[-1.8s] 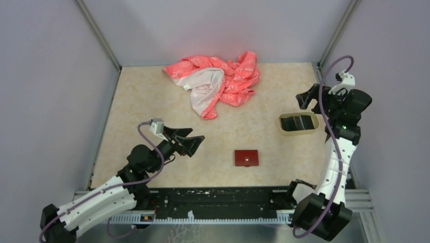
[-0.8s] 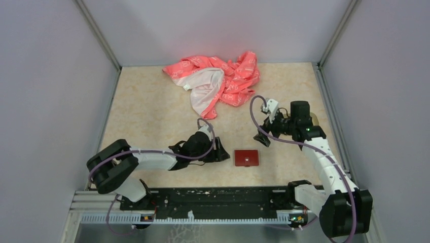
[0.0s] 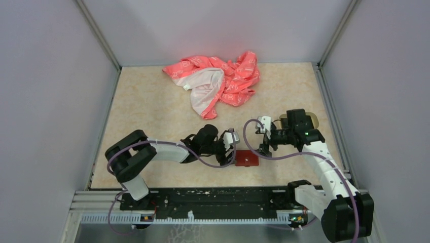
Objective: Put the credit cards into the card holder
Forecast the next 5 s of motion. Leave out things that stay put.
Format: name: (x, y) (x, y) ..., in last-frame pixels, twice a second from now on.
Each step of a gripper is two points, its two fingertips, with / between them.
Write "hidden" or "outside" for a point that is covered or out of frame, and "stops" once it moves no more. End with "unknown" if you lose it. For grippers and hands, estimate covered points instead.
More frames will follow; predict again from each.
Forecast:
red card holder: (247, 158) (247, 158) (239, 159) (229, 155) (227, 152) (226, 152) (227, 152) (227, 152) (224, 153) (221, 153) (218, 153)
robot's left gripper: (233, 148)/(237, 161) (242, 150)/(242, 159) (237, 154)/(239, 157) (220, 156)/(222, 155) (221, 155)/(222, 154) (221, 155)/(222, 155) (221, 155)/(222, 155) (220, 156)/(221, 155) (216, 157)/(217, 157) (206, 156)/(215, 150) (211, 156)/(222, 155)
robot's right gripper: (253, 151)/(255, 134) (253, 151)/(255, 134) (253, 151)/(255, 134) (243, 156)/(244, 140) (232, 153)/(231, 141) (227, 155)/(227, 146) (226, 153)/(225, 145) (225, 150)/(225, 150) (230, 144)/(230, 144) (228, 144)/(228, 144) (226, 145)/(226, 144)

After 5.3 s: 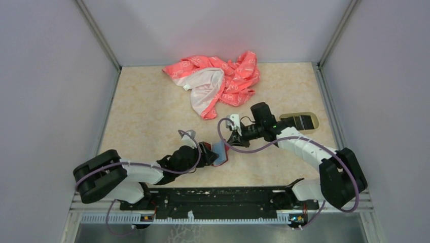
robot's left gripper: (210, 156)/(218, 154) (204, 155)/(210, 153) (199, 155)/(204, 154) (203, 158)/(206, 158) (205, 157)/(207, 157) (196, 147)/(201, 148) (215, 148)/(217, 148) (213, 156)/(219, 156) (213, 157)/(221, 156) stops
robot's right gripper: (227, 143)/(227, 143) (233, 144)/(233, 142) (231, 144)/(232, 135) (230, 151)/(229, 140) (226, 145)/(227, 134) (225, 145)/(226, 138) (227, 142)/(227, 141) (228, 143)/(228, 142) (228, 145)/(228, 144) (225, 148)/(225, 148) (220, 151)/(220, 150)

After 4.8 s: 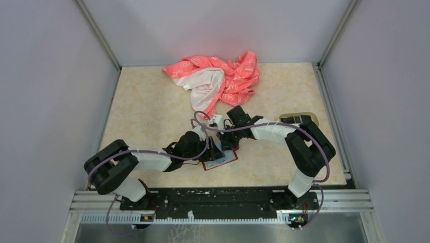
robot's left gripper: (216, 156)/(224, 155) (216, 156)/(222, 155) (218, 156)/(221, 155) (218, 156)/(220, 155) (218, 156)/(221, 155) (218, 156)/(223, 155) (218, 156)/(218, 156) (218, 157)/(218, 157) (217, 159)/(217, 159) stops

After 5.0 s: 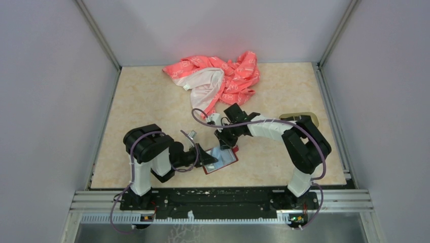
robot's left gripper: (217, 161)/(217, 161) (216, 162)/(219, 160) (208, 160)/(214, 158) (193, 149)/(202, 151) (203, 158)/(206, 159) (199, 145)/(206, 150) (200, 146)/(207, 151) (201, 148)/(208, 152) (203, 148)/(210, 153) stops
robot's right gripper: (221, 149)/(222, 148) (215, 155)/(216, 154) (213, 158)/(214, 158) (213, 161)/(214, 160) (217, 157)/(217, 155) (261, 110)/(267, 102) (290, 113)/(299, 111) (288, 121)/(295, 121) (289, 123)/(294, 123) (285, 123)/(288, 123) (281, 123)/(283, 124)

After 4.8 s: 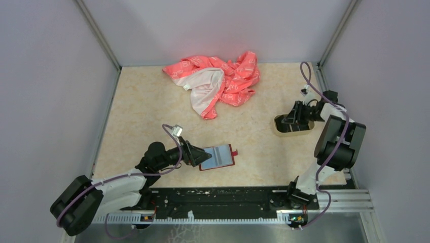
black credit card: (284, 124) (284, 124) (284, 124) (284, 124) (284, 124) (284, 124) (284, 124) (284, 123) (281, 118) (267, 113) (243, 113)
robot's left gripper: (204, 150)/(211, 154) (205, 151)/(211, 155) (205, 151)/(212, 155) (205, 151)/(211, 155) (205, 150)/(212, 155) (205, 150)/(211, 154) (205, 150)/(211, 154) (205, 151)/(211, 155) (205, 150)/(211, 154) (210, 143)/(212, 150) (223, 124)/(225, 126)
robot's right gripper: (283, 122)/(285, 122) (281, 124)/(283, 125) (279, 126)/(281, 127) (280, 126)/(282, 126) (282, 126)/(283, 127) (284, 126)/(285, 126) (283, 124)/(284, 125) (284, 124)/(284, 124) (292, 119)/(292, 119) (258, 114)/(258, 114) (243, 113)/(243, 113)

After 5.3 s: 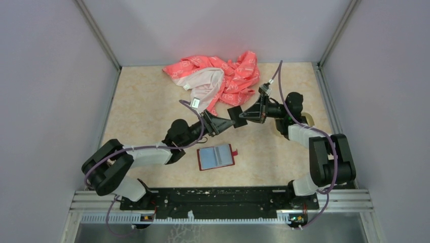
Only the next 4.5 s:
black credit card: (237, 116) (229, 128) (223, 136) (221, 136) (220, 136) (219, 140) (220, 144) (213, 151) (207, 157) (206, 157)
robot's left gripper: (231, 123)/(234, 121) (235, 124)/(235, 124) (223, 140)/(223, 140) (222, 140)/(222, 140) (216, 130)/(219, 141) (216, 130)/(219, 138) (217, 139)/(217, 139) (206, 154)/(206, 154) (202, 152)/(202, 152) (200, 149)/(200, 149)
robot's right gripper: (239, 115)/(239, 115) (236, 118)/(236, 120) (228, 140)/(228, 128) (224, 145)/(223, 144) (223, 144)/(223, 144) (224, 150)/(224, 150) (224, 152)/(224, 152) (232, 149)/(232, 135) (232, 155)/(232, 142) (231, 157)/(231, 145)

